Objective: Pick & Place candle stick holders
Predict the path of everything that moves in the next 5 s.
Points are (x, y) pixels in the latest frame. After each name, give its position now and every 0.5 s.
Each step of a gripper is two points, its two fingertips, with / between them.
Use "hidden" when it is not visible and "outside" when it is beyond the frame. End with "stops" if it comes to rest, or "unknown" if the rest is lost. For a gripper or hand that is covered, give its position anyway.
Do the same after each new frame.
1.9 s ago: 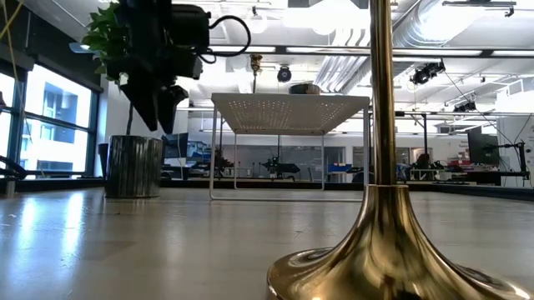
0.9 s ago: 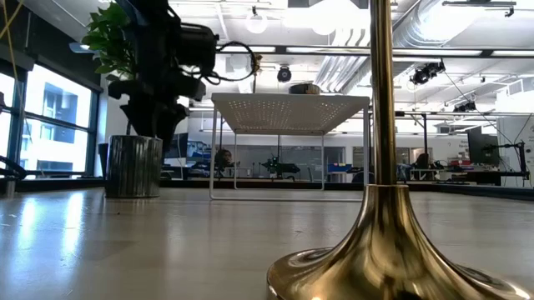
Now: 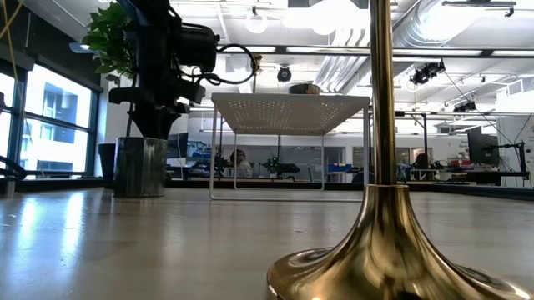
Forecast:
silver cylindrical candle holder: (140, 167) (144, 162) (139, 140) (138, 90) (142, 61) (144, 57) (145, 53) (142, 50) (155, 33) (179, 5) (200, 0)
robot's left gripper: (161, 149)/(157, 149) (157, 135)/(157, 135) (151, 117)/(151, 117) (153, 69)/(153, 69) (160, 40)/(160, 40) (160, 39)/(160, 39) (160, 39)/(160, 39) (158, 38)/(158, 38) outside outside outside

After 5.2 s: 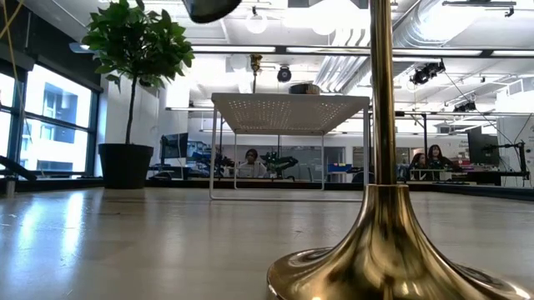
silver cylindrical candle holder: (209, 0) (210, 0) (214, 0) (207, 0) hidden hidden hidden (8, 150) hidden hidden hidden
robot's right gripper: outside outside outside outside outside outside outside outside outside outside (307, 8)/(310, 17)

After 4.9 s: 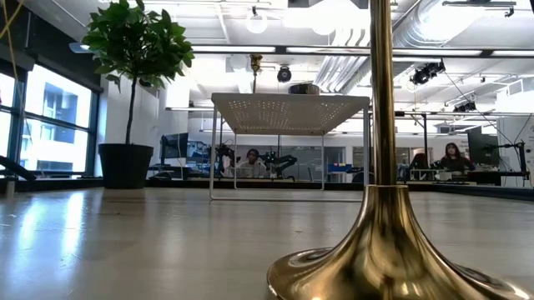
robot's left gripper: outside outside outside (113, 15)/(109, 4) (100, 17)/outside (48, 46)/(37, 20) (38, 60)/(16, 33) (53, 63)/(37, 40) (37, 74)/(17, 57) (6, 77)/outside outside
robot's right gripper: outside/(295, 6) (317, 9)/(318, 20) (315, 8)/(317, 19) (310, 5)/(312, 17) (310, 5)/(312, 17) (310, 5)/(311, 17) (307, 3)/(309, 15) stops

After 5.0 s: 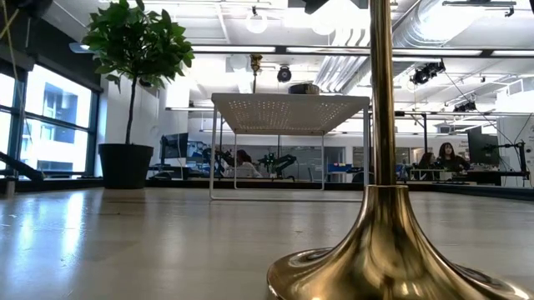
robot's right gripper: (306, 3)/(308, 15) (306, 3)/(308, 15) outside/(300, 6) outside outside outside outside outside outside outside outside

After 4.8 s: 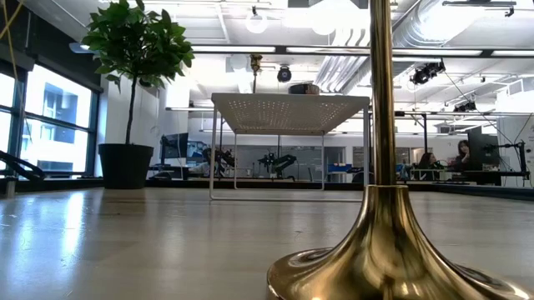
silver cylindrical candle holder: hidden hidden hidden hidden (0, 167) (8, 167) (21, 167) (6, 166) (0, 165) (0, 164) (0, 157)
robot's left gripper: outside outside outside outside outside outside (4, 98)/outside (36, 99)/outside (11, 107)/outside outside outside

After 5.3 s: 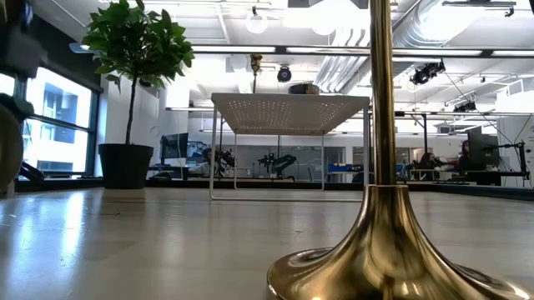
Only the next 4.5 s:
silver cylindrical candle holder: (0, 148) (46, 13) hidden hidden hidden hidden hidden (314, 22) (302, 40) (286, 54)
robot's left gripper: outside (85, 28)/(26, 1) outside outside outside outside outside (326, 23)/outside (311, 61)/(315, 40) (303, 71)/(306, 52)

